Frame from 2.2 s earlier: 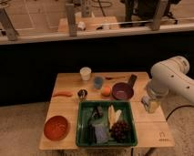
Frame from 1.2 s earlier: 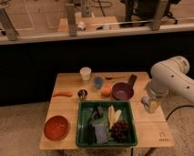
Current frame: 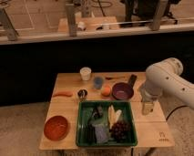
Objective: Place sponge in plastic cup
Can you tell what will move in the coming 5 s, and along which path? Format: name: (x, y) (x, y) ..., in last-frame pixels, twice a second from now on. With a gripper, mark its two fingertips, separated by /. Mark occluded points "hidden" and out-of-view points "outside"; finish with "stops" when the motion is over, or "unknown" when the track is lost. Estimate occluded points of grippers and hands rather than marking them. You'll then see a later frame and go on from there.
robot's right gripper: (144, 113)/(137, 91) (134, 117)/(126, 95) (131, 119)/(122, 97) (130, 121)/(120, 99) (125, 126)/(113, 105) (120, 129)/(108, 108) (118, 133)/(105, 113) (114, 137)/(101, 117) (108, 141)/(95, 122) (107, 144)/(94, 126) (103, 138)/(98, 131)

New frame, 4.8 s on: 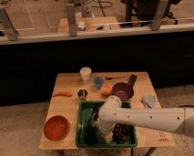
blue sponge: (101, 134) (103, 133) (110, 123) (109, 110) (100, 96) (98, 91) (98, 88) (98, 84) (99, 82) stops
robot's right gripper: (104, 141)/(96, 129) (102, 133)/(101, 131) (110, 121)/(109, 120) (112, 112)/(110, 106) (101, 96)/(99, 91) (97, 89)/(97, 88) (98, 87)/(98, 86) (99, 81)/(99, 80) (100, 81)/(100, 80) (99, 80)/(99, 79) (100, 81)/(99, 78)

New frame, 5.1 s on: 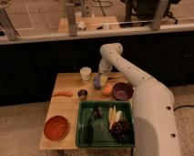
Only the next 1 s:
robot's right gripper: (100, 82)/(99, 77) (100, 85)/(98, 72) (99, 85)/(97, 71)

